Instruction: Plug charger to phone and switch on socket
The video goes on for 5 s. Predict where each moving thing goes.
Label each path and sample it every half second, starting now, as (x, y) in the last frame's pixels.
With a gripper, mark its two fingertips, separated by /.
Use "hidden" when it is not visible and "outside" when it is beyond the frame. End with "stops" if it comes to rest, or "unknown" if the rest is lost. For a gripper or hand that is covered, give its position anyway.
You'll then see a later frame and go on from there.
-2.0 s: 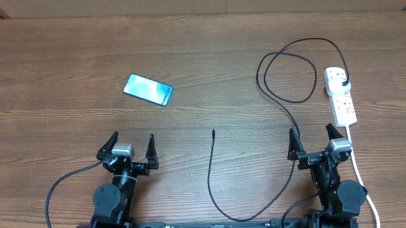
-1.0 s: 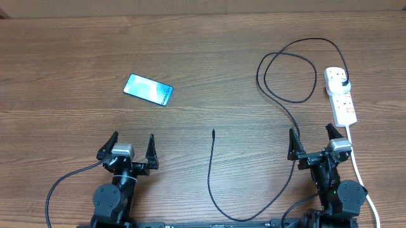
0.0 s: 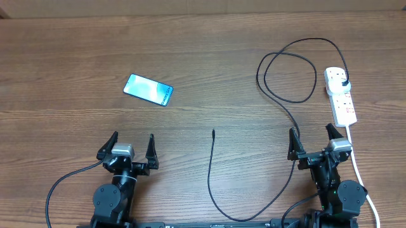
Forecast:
robot's left gripper: (117, 133)/(151, 135) (117, 133)/(151, 135) (117, 133)/(151, 136) (117, 133)/(151, 136) (117, 133)/(151, 136) (117, 133)/(151, 136) (118, 134)/(152, 137) (111, 117)/(147, 119) (121, 83)/(157, 86) (125, 82)/(157, 73) (133, 71)/(162, 54)

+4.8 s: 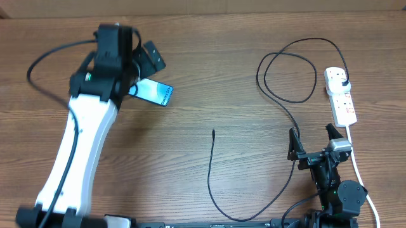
robot's left gripper: (126, 71)/(156, 54) (147, 75)/(174, 56) (139, 81)/(158, 52) (147, 89)/(162, 64) (141, 97)/(154, 73) (142, 102)/(155, 80) stops

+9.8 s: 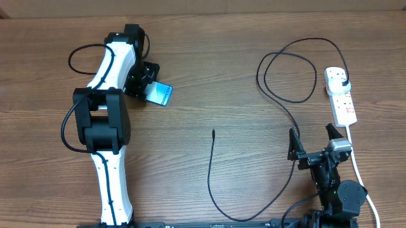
blue-screen smartphone: (148, 89) (148, 89) (148, 89) (148, 89) (148, 89) (149, 88) (150, 86) (152, 85) (159, 73) (173, 72) (187, 73)
robot's left gripper: (145, 101)/(154, 82) (145, 100)/(153, 83) (145, 100)/(153, 83) (145, 100)/(153, 83) (145, 100)/(153, 83) (146, 98)/(155, 81) (147, 97)/(156, 80) (149, 94)/(158, 77) (156, 83)/(167, 64) (172, 83)/(182, 63) (188, 83)/(198, 62)

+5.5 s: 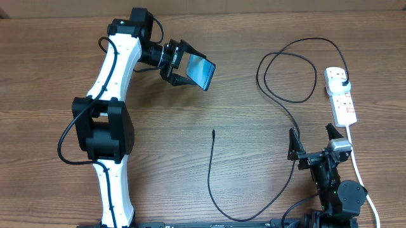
robot's left gripper: (197, 79)/(205, 56) (202, 76)/(208, 52) stops

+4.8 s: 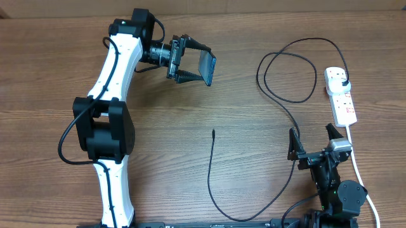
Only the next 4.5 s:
blue-screen smartphone: (206, 67) (201, 70) (196, 73) (191, 76) (190, 77) (190, 77) (190, 77) (191, 77) (198, 78) (214, 84)
robot's left gripper: (205, 74)/(210, 50) (204, 75)/(210, 50) (196, 83)/(205, 61) (187, 86)/(198, 65) (187, 86)/(198, 65) (187, 86)/(197, 65) (187, 86)/(197, 65) (187, 86)/(197, 65) (195, 87)/(205, 66) (216, 93)/(228, 73)
robot's right gripper: (292, 130)/(326, 125) (292, 130)/(326, 125) (294, 128)/(328, 123) (297, 126)/(333, 120) (308, 115)/(341, 111) (291, 83)/(315, 79) (276, 82)/(287, 81) (276, 80)/(286, 82) (246, 85)/(256, 94) (238, 87)/(254, 95)

